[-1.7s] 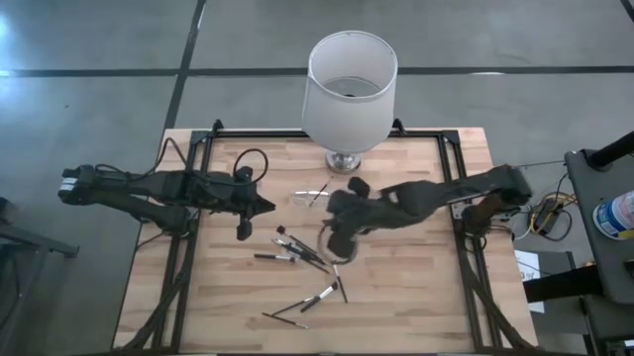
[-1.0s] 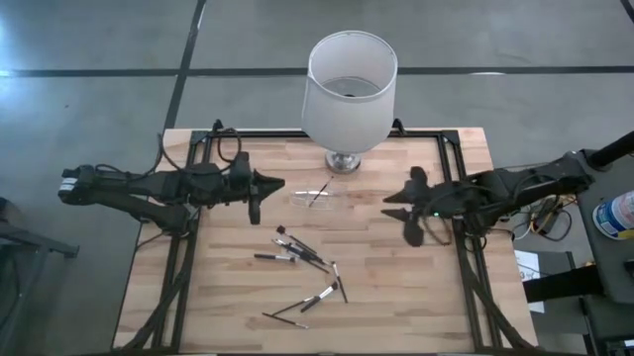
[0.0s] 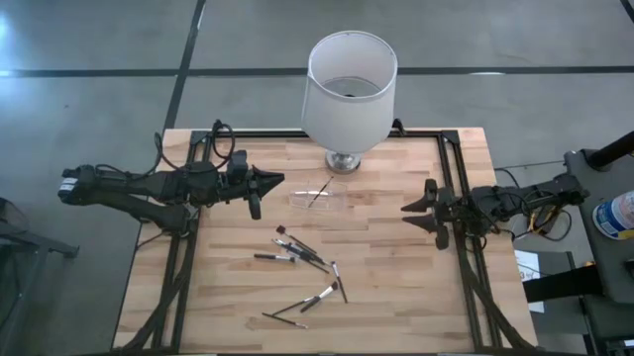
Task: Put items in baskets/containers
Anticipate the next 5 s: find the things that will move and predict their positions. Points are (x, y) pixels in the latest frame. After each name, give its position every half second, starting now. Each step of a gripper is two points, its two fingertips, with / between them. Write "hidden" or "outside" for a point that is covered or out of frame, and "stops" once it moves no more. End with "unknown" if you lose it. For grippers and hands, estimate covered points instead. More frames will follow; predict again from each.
robot's left gripper: (283, 174)/(283, 176) (283, 174)/(283, 175) (283, 173)/(283, 174) (283, 172)/(283, 172) (280, 165)/(281, 166) (280, 165)/(281, 166) (280, 166)/(281, 167) (288, 197)/(288, 198) (283, 199)/(283, 200) (267, 215)/(267, 216) (264, 224)/(264, 225)
robot's right gripper: (401, 220)/(400, 212) (397, 219)/(397, 212) (397, 222)/(397, 214) (397, 222)/(397, 214) (397, 222)/(397, 214) (397, 222)/(397, 214) (397, 222)/(397, 214) (396, 214)/(397, 205) (414, 177)/(414, 172) (391, 179)/(391, 177) (363, 234)/(369, 231)

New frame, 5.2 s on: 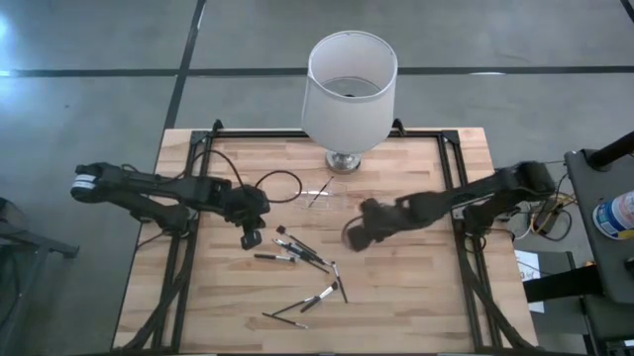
thin black makeup brush: (339, 282) (339, 282) (339, 282) (337, 272) (334, 256) (333, 247) (332, 248) (332, 249) (329, 245) (318, 238) (317, 218)
robot's right gripper: (349, 247)/(355, 244) (336, 277)/(348, 271) (335, 276)/(343, 271) (343, 266)/(343, 266) (334, 231)/(334, 231) (329, 227)/(329, 227) (327, 242)/(334, 235) (325, 245)/(329, 242) (329, 244)/(329, 244) (312, 232)/(313, 232) (317, 220)/(317, 220)

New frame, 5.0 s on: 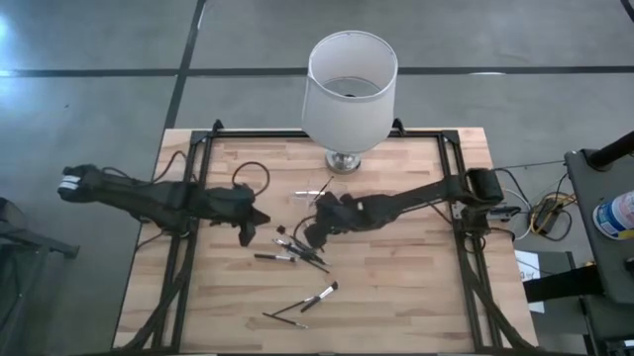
thin black makeup brush: (317, 218) (315, 227) (317, 236) (318, 238) (317, 238) (316, 237) (316, 236) (316, 236) (317, 236) stops
robot's left gripper: (268, 218)/(269, 219) (285, 230)/(285, 230) (305, 229)/(305, 229) (310, 227)/(310, 227) (311, 227)/(311, 227) (311, 227)/(311, 227) (310, 226)/(310, 226) (310, 222)/(310, 223) (286, 212)/(286, 212) (284, 214)/(284, 215) (285, 221)/(285, 221)
robot's right gripper: (317, 220)/(317, 220) (322, 242)/(322, 242) (324, 243)/(324, 243) (321, 250)/(321, 249) (322, 249)/(322, 248) (323, 248)/(323, 248) (324, 250)/(324, 249) (324, 242)/(324, 242) (327, 212)/(327, 212) (333, 200)/(333, 200) (317, 242)/(317, 242)

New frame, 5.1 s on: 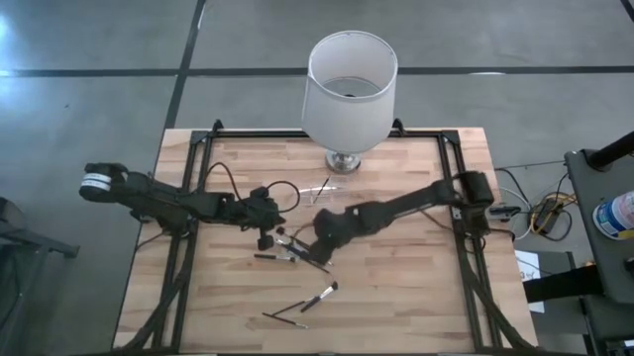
thin black makeup brush: (319, 240) hidden hidden hidden (331, 240) hidden hidden (301, 207) (301, 203) (300, 200) (300, 197)
robot's left gripper: (285, 222)/(285, 222) (282, 227)/(282, 227) (279, 229)/(279, 229) (279, 227)/(279, 228) (278, 230)/(278, 230) (282, 228)/(282, 229) (287, 212)/(287, 212) (285, 197)/(286, 200) (290, 194)/(291, 197) (299, 188)/(301, 190) (298, 189)/(300, 191)
robot's right gripper: (321, 244)/(321, 244) (317, 242)/(324, 237) (320, 240)/(328, 235) (332, 240)/(332, 240) (332, 248)/(332, 248) (330, 243)/(330, 243) (314, 225)/(314, 224) (301, 210)/(302, 210) (300, 202)/(301, 202) stops

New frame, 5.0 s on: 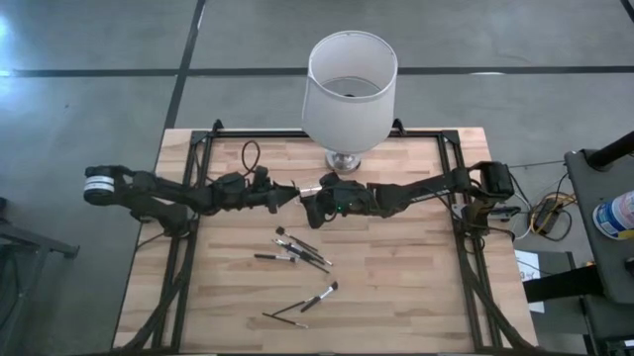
thin black makeup brush: (300, 197) (300, 196) (302, 186) (302, 183) (303, 185) stops
robot's left gripper: (298, 189)/(300, 191) (300, 189)/(300, 189) (300, 179)/(301, 179) (303, 170)/(303, 171) (300, 176)/(300, 177) (301, 181)/(303, 184) (295, 184)/(299, 192) (284, 211)/(286, 220) (278, 235)/(280, 245) (283, 248)/(285, 259) (286, 251)/(289, 262)
robot's right gripper: (301, 200)/(301, 200) (301, 199)/(301, 199) (309, 194)/(309, 193) (331, 185)/(332, 185) (330, 189)/(331, 189) (330, 190)/(330, 190) (330, 204)/(331, 203) (336, 244)/(335, 239) (334, 279)/(331, 268) (336, 303)/(332, 292) (331, 300)/(327, 290)

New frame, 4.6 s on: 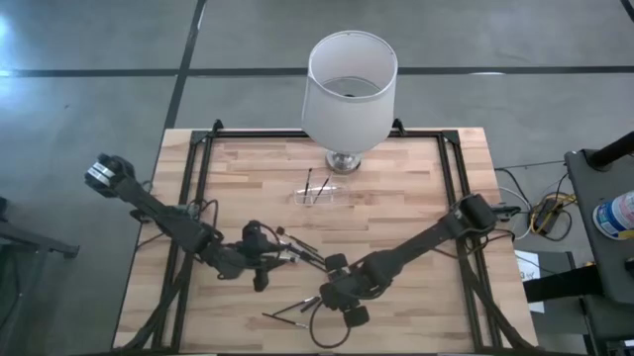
slim silver-tipped makeup brush: (293, 306) (293, 306) (293, 305) (290, 301) (288, 293) (284, 287) (281, 282) (280, 280) stops
slim silver-tipped makeup brush: (314, 254) (314, 254) (314, 254) (314, 254) (314, 254) (315, 253) (318, 245) stops
robot's left gripper: (285, 250)/(287, 261) (286, 251)/(289, 262) (285, 250)/(288, 260) (285, 250)/(288, 260) (285, 261)/(288, 271) (296, 255)/(299, 262) (300, 242)/(302, 248) (300, 255)/(302, 263) (307, 258)/(309, 265) stops
robot's right gripper: (335, 302)/(331, 291) (330, 299)/(326, 289) (330, 297)/(327, 290) (330, 294)/(330, 292) (337, 285)/(336, 283) (332, 271)/(331, 270) (337, 275)/(337, 275) (342, 274)/(342, 267) (335, 277)/(334, 264) (331, 276)/(330, 265) (336, 281)/(335, 272)

